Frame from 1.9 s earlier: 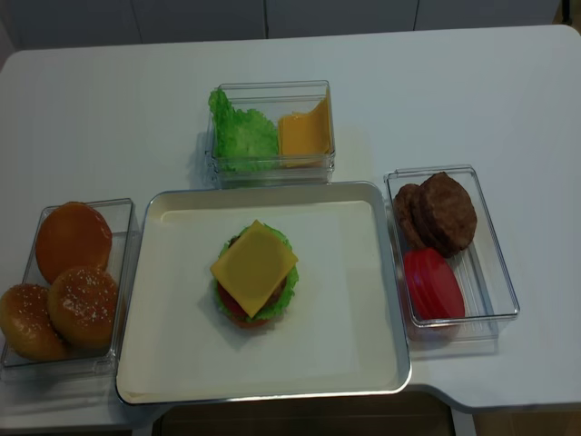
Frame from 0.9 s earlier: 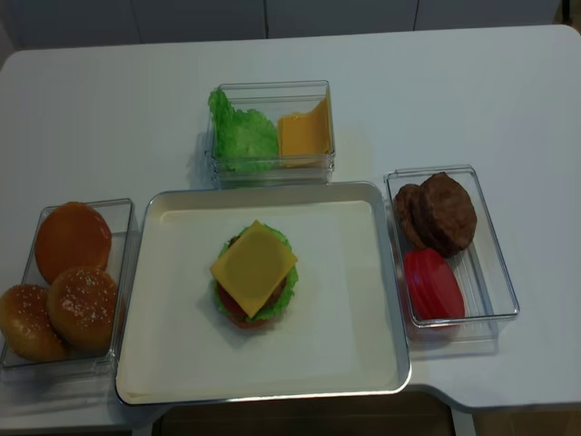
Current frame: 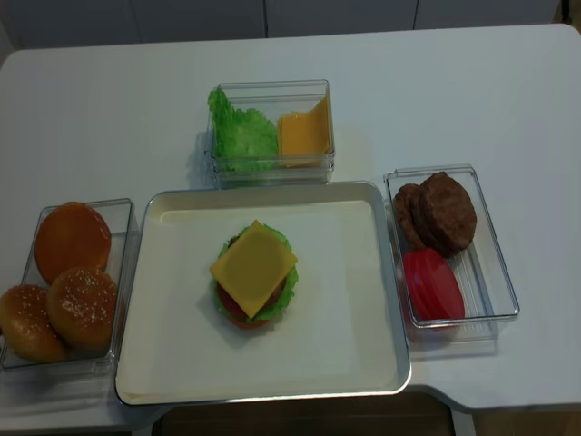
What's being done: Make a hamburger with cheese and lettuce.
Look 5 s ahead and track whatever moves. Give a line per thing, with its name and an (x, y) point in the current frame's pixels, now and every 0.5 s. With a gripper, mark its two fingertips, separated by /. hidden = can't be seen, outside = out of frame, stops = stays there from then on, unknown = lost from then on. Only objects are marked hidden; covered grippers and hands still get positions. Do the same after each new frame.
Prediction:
sesame top bun: (33, 323) (33, 323) (33, 323) (33, 323) (33, 323) (33, 322) (31, 320) (26, 316) (13, 282) (3, 219) (72, 186)
sesame top bun: (83, 307) (83, 307) (83, 307) (83, 307) (83, 307) (83, 307) (82, 307) (82, 308) (82, 308) (77, 318) (77, 318)
black robot gripper: outside outside (15, 312)/(0, 332) (26, 314)/(5, 334) (30, 303)/(5, 327) (34, 301)/(8, 325) (37, 305)/(13, 324) (32, 300)/(12, 316) (14, 265)/(3, 281) (3, 197)/(2, 215) (70, 167)/(56, 185)

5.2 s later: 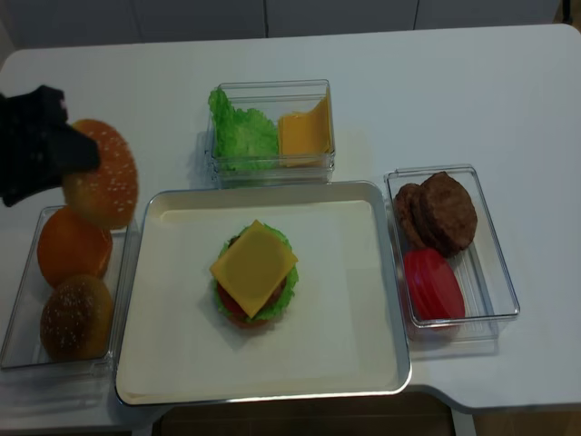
sesame top bun: (100, 173) (153, 175) (195, 180) (217, 196) (225, 209) (237, 227) (249, 245) (249, 253) (249, 254) (255, 256) (255, 256)
black robot gripper: (97, 154)/(77, 173) (148, 159)/(129, 176) (185, 166)/(170, 184) (206, 178)/(192, 198) (214, 190)/(201, 211) (227, 207)/(213, 227) (240, 223)/(226, 243) (241, 231)/(227, 250) (241, 232)/(227, 250) (245, 232)/(232, 252) (245, 233)/(232, 253)

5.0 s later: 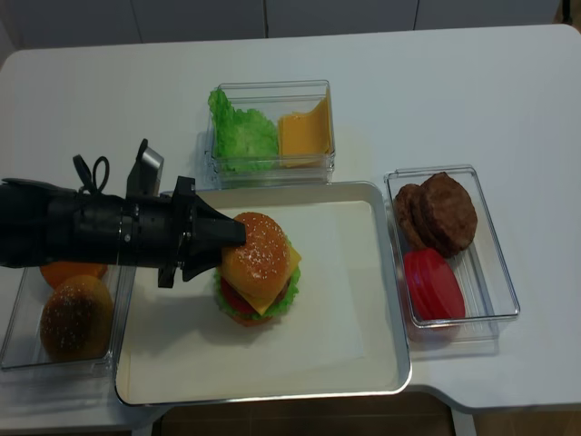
black robot gripper: (245, 233)/(232, 253) (245, 233)/(232, 254) (245, 231)/(231, 256) (240, 227)/(229, 252) (226, 220)/(217, 243) (203, 214)/(195, 237) (144, 241)/(136, 263) (86, 268)/(78, 288) (46, 286)/(38, 305) outside outside

